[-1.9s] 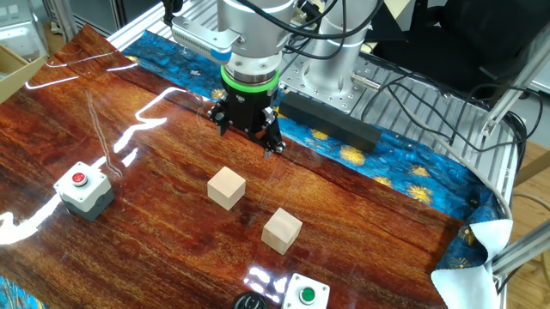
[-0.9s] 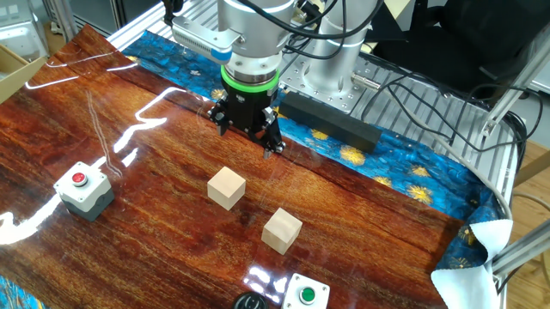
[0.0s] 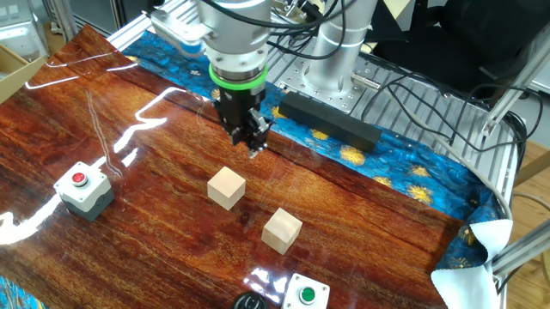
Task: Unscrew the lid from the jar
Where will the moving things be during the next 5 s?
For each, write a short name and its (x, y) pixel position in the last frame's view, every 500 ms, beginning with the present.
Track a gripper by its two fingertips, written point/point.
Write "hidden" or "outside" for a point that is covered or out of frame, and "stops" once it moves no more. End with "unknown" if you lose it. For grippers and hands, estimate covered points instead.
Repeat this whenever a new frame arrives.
gripper: (254, 155)/(237, 142) (247, 150)/(245, 148) (249, 153)/(249, 153) (253, 165)/(253, 165) (255, 183)/(255, 183) (254, 197)/(254, 197) (256, 214)/(256, 214) stops

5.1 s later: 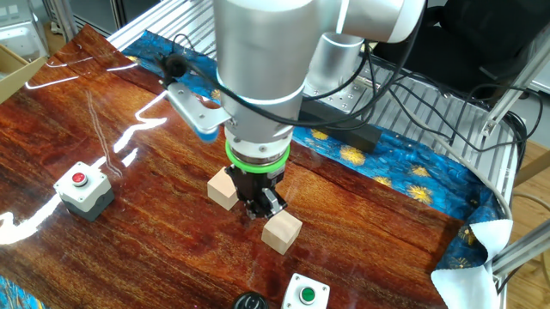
gripper: (255, 215)/(255, 215) (254, 219)/(254, 219) (252, 240)/(252, 240) (246, 263)/(246, 263) (236, 282)/(236, 282) (233, 298)/(233, 298) (232, 300)/(232, 300) (232, 303)/(231, 300) outside/(239, 291) outside/(248, 286) outside/(251, 286)

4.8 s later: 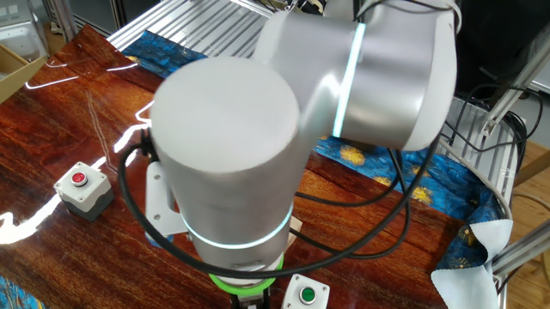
gripper: outside/(251, 287) outside/(252, 286) outside/(255, 285) outside/(254, 290) outside/(255, 291) outside/(257, 293) outside/(260, 291) outside/(261, 292) outside/(260, 293) outside/(257, 295) outside/(256, 298)

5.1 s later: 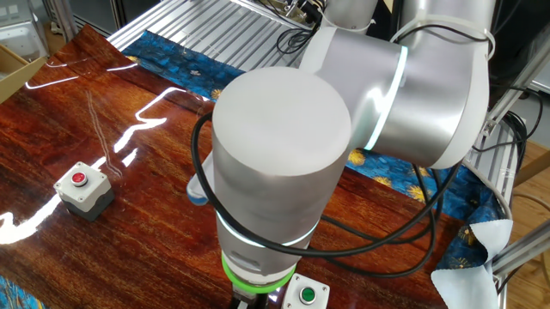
black jar lid with attached spoon: hidden hidden hidden (250, 306) (250, 306) (250, 306) (250, 306) (250, 306) (251, 304) (252, 295) (250, 288)
gripper: outside/(256, 298) outside/(255, 297) outside/(254, 297) outside/(253, 297) outside/(252, 298) outside/(251, 299) outside/(254, 300) outside/(254, 298) (261, 304)/(253, 290) (260, 292)/(253, 279) (256, 283)/(249, 269)

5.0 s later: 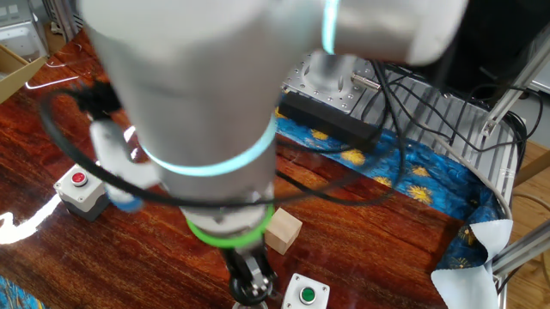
black jar lid with attached spoon: (250, 288) (237, 278) (219, 272) (208, 266) (201, 259) (197, 249) (196, 244) (192, 224) (194, 210) (199, 208) (199, 208)
gripper: (254, 280)/(247, 266) (234, 270)/(226, 257) (218, 266)/(210, 254) (211, 263)/(202, 252) (204, 250)/(195, 242) (201, 241)/(192, 233) (204, 246)/(190, 232) (215, 246)/(184, 217) (233, 236)/(193, 205) (246, 231)/(204, 203) (242, 231)/(206, 209)

